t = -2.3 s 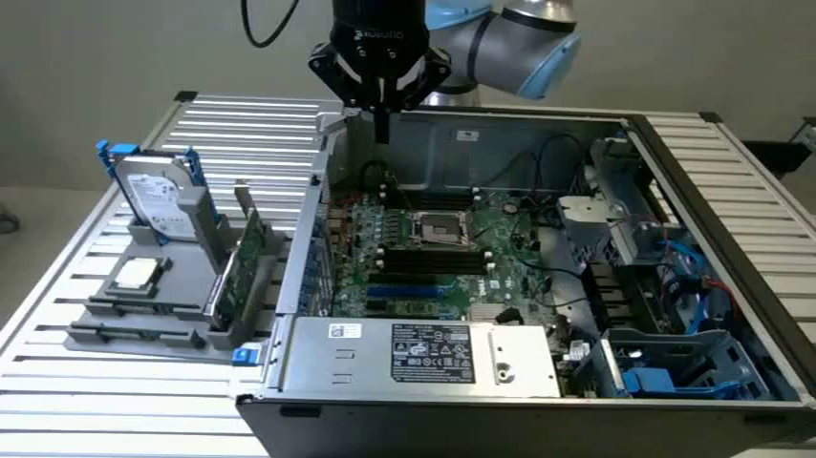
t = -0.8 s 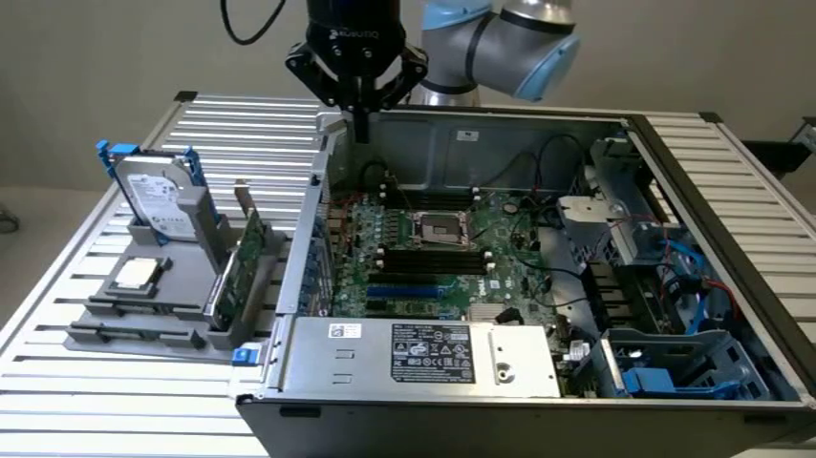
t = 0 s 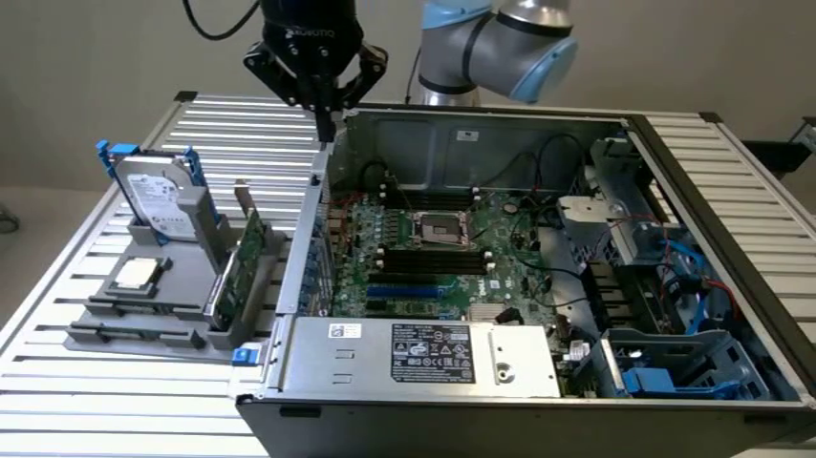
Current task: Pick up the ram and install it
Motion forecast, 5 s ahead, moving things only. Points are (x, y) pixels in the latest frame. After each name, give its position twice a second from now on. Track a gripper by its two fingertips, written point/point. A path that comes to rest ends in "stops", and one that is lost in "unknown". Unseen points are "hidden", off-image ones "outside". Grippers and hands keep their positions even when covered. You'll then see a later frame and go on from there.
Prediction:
gripper: (324, 138)/(324, 138) (302, 137)/(302, 137) (280, 137)/(280, 137) (257, 138)/(256, 138) (233, 142)/(233, 142) (208, 147)/(208, 147) (183, 153)/(183, 153) (163, 162)/(163, 162) (150, 175)/(150, 175) (139, 189)/(139, 189) (128, 201)/(127, 201)

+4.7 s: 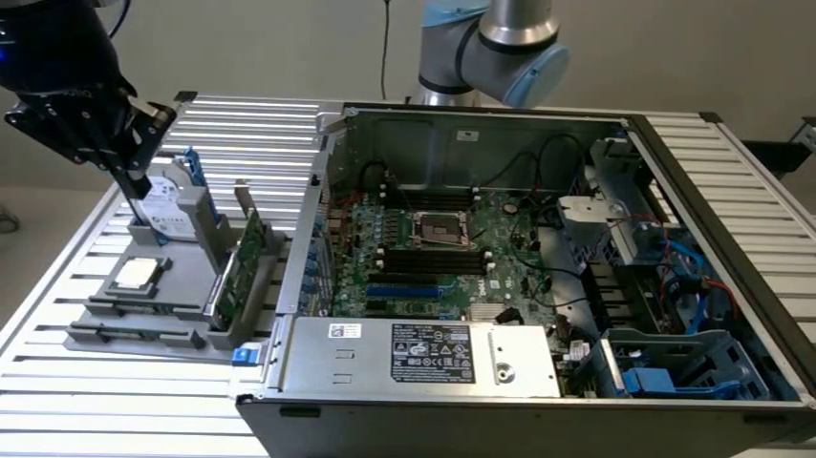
gripper: (135, 194)/(134, 194) (124, 206)/(124, 206) (112, 215)/(111, 215) (100, 219)/(100, 219) (100, 219)/(100, 219) (100, 219)/(100, 219) (100, 219)/(100, 219) (101, 220)/(100, 220) stops

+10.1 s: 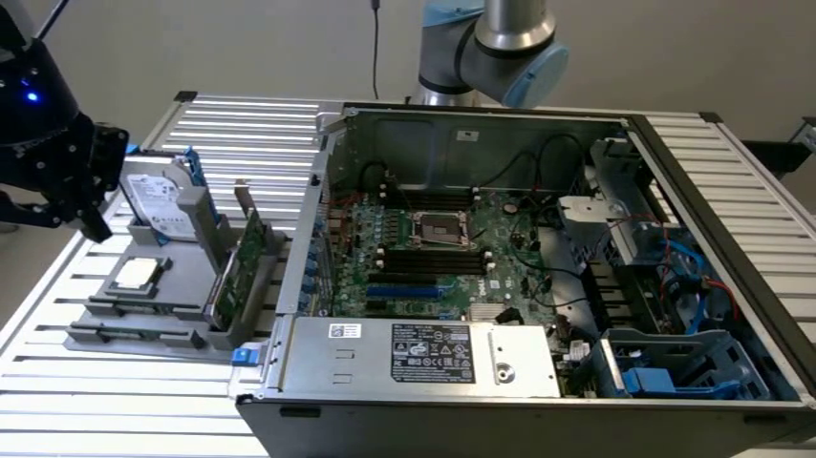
gripper: (93, 238)/(92, 239) (94, 240)/(93, 240) (95, 242)/(95, 242) (96, 243)/(93, 246) (102, 240)/(86, 257) (105, 245)/(87, 265) (107, 251)/(91, 272) (108, 258)/(93, 279) (108, 267)/(92, 288) (106, 277)/(91, 298) (107, 286)/(92, 307)

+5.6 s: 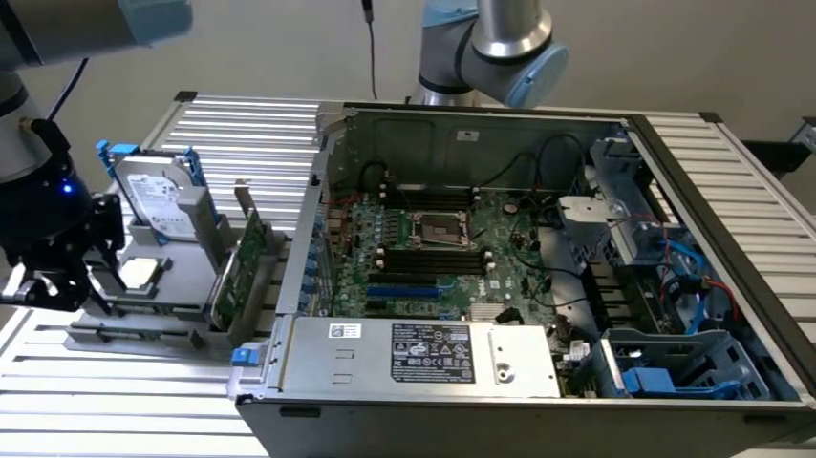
gripper: (110, 295)/(95, 317) (115, 300)/(101, 322) (120, 306)/(106, 327) (125, 311)/(112, 332) (129, 316)/(116, 337) (132, 321)/(120, 342) (135, 325)/(124, 346) (135, 324)/(124, 346) (138, 327)/(127, 348) (138, 329)/(129, 348) (135, 336)/(133, 340)

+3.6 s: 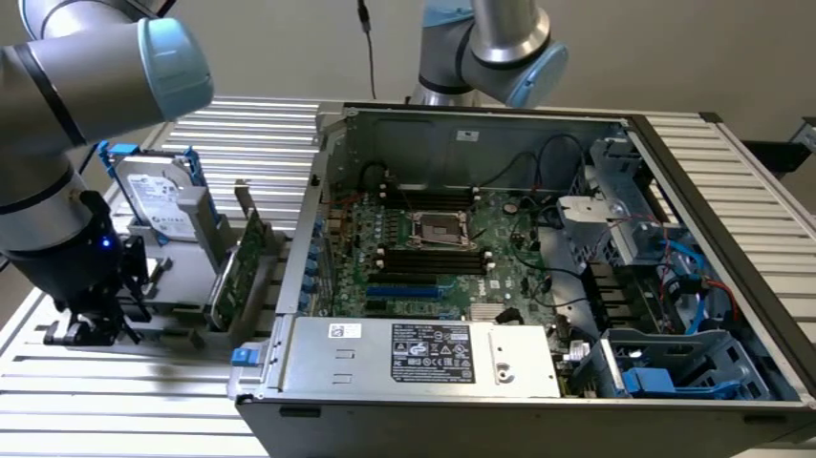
green RAM stick: (133, 333) (133, 333) (133, 333) (133, 333) (133, 333) (133, 333) (125, 323) (118, 312) (112, 301) (117, 288) (124, 275)
gripper: (136, 325)/(125, 346) (138, 328)/(127, 349) (138, 330)/(129, 347) (135, 336)/(133, 340) (135, 337)/(133, 340) (134, 336)/(132, 339) (126, 327)/(125, 330) (117, 316)/(115, 319) (113, 305)/(111, 308) (116, 292)/(114, 296) (123, 279)/(121, 283)

